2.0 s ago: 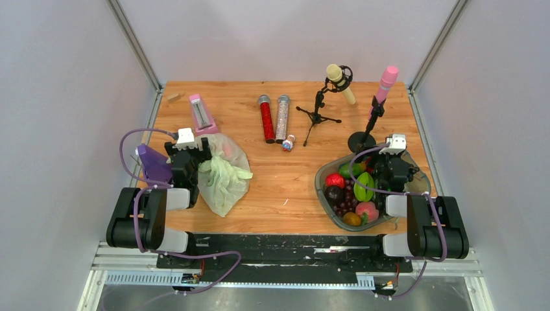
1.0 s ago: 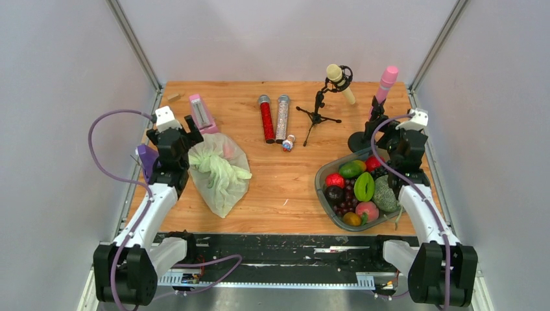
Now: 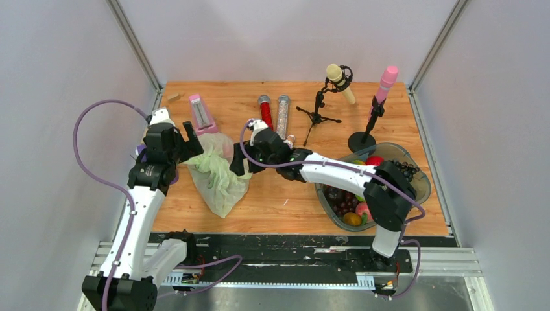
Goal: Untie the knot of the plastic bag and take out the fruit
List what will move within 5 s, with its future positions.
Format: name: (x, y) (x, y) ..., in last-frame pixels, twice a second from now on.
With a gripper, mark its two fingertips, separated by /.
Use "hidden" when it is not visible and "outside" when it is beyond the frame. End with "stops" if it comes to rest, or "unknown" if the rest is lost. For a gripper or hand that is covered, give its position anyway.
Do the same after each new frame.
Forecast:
pale green plastic bag: (220, 174) (220, 174) (221, 176) (226, 180) (233, 185) (236, 185) (240, 184) (247, 178) (251, 174) (253, 172) (256, 173)
robot's left gripper: (173, 151)/(197, 142) (172, 153)/(196, 144) (172, 153)/(196, 144) (187, 154)/(210, 148) (208, 166)/(228, 158) (214, 173)/(230, 166) (221, 171)/(221, 171) (212, 165)/(212, 165) (207, 163)/(207, 163) (218, 157)/(218, 157) (223, 157)/(223, 157)
robot's right gripper: (232, 166)/(250, 161) (213, 170)/(230, 165) (220, 174)/(222, 173) (233, 177)/(233, 176) (251, 187)/(251, 186) (252, 185)/(252, 184) (254, 182)/(255, 180) (276, 169)/(276, 169) (288, 163)/(291, 162) (265, 167)/(279, 150) (257, 172)/(269, 157)

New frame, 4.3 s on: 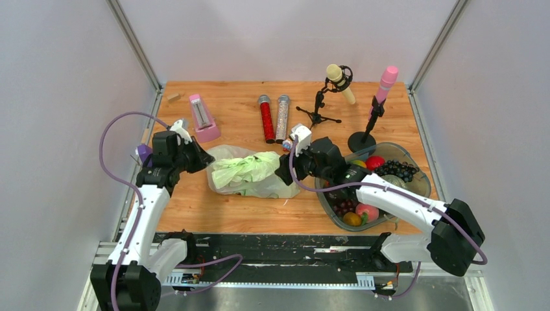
robot's left gripper: (213, 158)/(213, 158) (222, 157)/(222, 157) (222, 158)/(222, 158) (216, 160)/(216, 160) (212, 162)/(212, 162) (207, 148)/(224, 142) (237, 138)/(255, 138) (250, 145)/(270, 153) (256, 152)/(256, 152) stops
robot's right gripper: (275, 172)/(290, 159) (258, 168)/(271, 151) (262, 166)/(263, 165) (283, 154)/(283, 154) (292, 155)/(293, 155) (285, 162)/(285, 161) (282, 172)/(283, 171) (282, 172)/(283, 172) (280, 182)/(287, 168) (265, 175)/(270, 149) (262, 191)/(261, 166)

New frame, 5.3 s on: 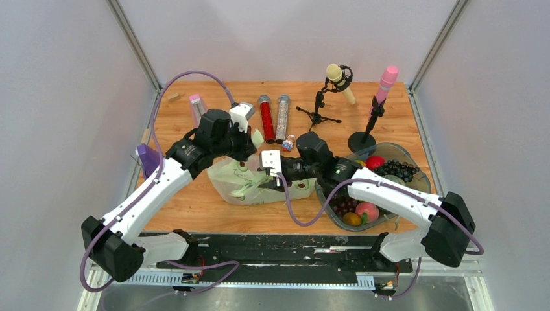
pale green plastic bag: (260, 179) (258, 170) (256, 145) (259, 155) (260, 166) (260, 169) (259, 171) (258, 175) (256, 182) stops
round green fruit: hidden hidden hidden hidden hidden (256, 173) (256, 177) (255, 180) hidden (265, 186) (267, 186)
bright red fruit: hidden hidden hidden hidden hidden (242, 172) (242, 176) (242, 179) hidden (242, 189) hidden
robot's left gripper: (257, 150)/(257, 150) (230, 132)/(230, 132) (223, 95)/(223, 95) (227, 131)/(227, 131) (224, 145)/(224, 145) (229, 151)/(229, 151) (224, 156)/(230, 160) (212, 151)/(228, 158) (231, 113)/(248, 118) (261, 143)/(275, 156) (260, 160)/(271, 177)
robot's right gripper: (258, 186)/(257, 171) (258, 144)/(258, 143) (283, 92)/(284, 91) (293, 124)/(294, 124) (296, 138)/(313, 134) (276, 118)/(288, 106) (259, 153)/(265, 138) (265, 187)/(268, 171) (273, 191)/(276, 180) (282, 173)/(284, 170) (284, 167)/(286, 165)

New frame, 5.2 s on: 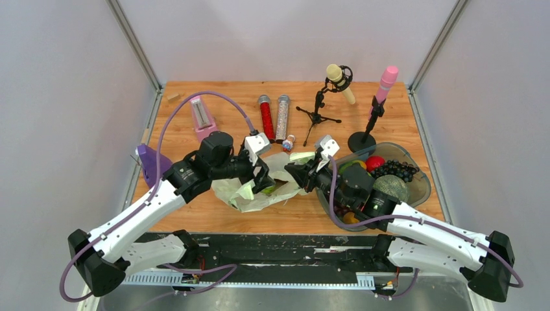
pale green plastic bag: (260, 181) (262, 182) (264, 179) (265, 175) (266, 172) (265, 172) (258, 168) (253, 160) (255, 162) (258, 162) (260, 164)
bright red fruit: hidden hidden hidden hidden (255, 185) (255, 180) (252, 166) (248, 156) hidden hidden hidden
dark maroon fruit: (280, 180) (283, 182) (283, 180) (283, 177) (283, 174) (283, 174) hidden (272, 159) (261, 152) stops
robot's left gripper: (265, 165)/(275, 183) (262, 166)/(274, 182) (267, 173)/(267, 173) (266, 165)/(266, 165) (270, 160)/(270, 160) (264, 154)/(264, 154) (242, 129)/(242, 129) (235, 113)/(235, 113) (248, 124)/(248, 124) (256, 130)/(256, 130) (257, 132)/(257, 132)
robot's right gripper: (285, 167)/(287, 165) (288, 167)/(290, 165) (287, 170)/(297, 160) (296, 183)/(311, 151) (269, 224)/(266, 192) (263, 208)/(263, 204) (267, 196)/(267, 195) (278, 191)/(278, 190) (274, 203)/(282, 184) (274, 176)/(281, 166) (290, 159)/(301, 148)

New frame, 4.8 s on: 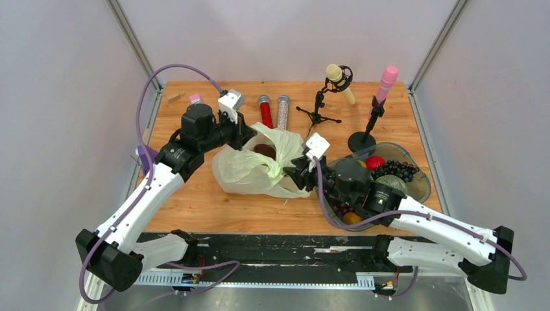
pale green plastic bag: (260, 163) (260, 165) (260, 167) (260, 167) (260, 167) (260, 169) (260, 171) (257, 176) stops
robot's left gripper: (256, 132)/(256, 132) (258, 134)/(258, 134) (259, 135)/(259, 135) (259, 136)/(259, 136) (258, 140)/(258, 140) (249, 152)/(264, 161) (245, 162)/(251, 165) (243, 163)/(245, 164) (242, 166)/(244, 167) (241, 169)/(242, 170) (242, 171)/(242, 171)
robot's right gripper: (284, 168)/(291, 161) (283, 139)/(283, 139) (257, 151)/(257, 151) (256, 161)/(257, 161) (277, 155)/(278, 155) (270, 164)/(272, 162) (261, 171)/(264, 169) (249, 209)/(249, 208) (250, 213)/(251, 212) (251, 189)/(251, 188) (251, 171)/(256, 168)

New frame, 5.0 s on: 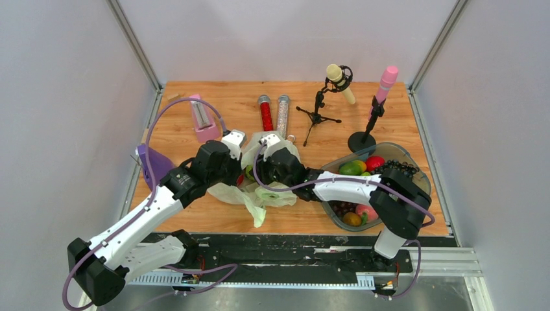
round green fruit: (253, 173) (255, 173) (255, 173) hidden hidden (268, 176) (305, 175) (339, 173) (335, 178) stops
robot's right gripper: (251, 171)/(256, 169) (259, 163)/(278, 157) (248, 169)/(266, 160) (244, 166)/(263, 159) (251, 170)/(266, 164) (255, 176)/(267, 166) (273, 177)/(286, 168) (330, 164)/(348, 167) (326, 171)/(344, 175) (322, 172)/(345, 176) (326, 159)/(350, 162)

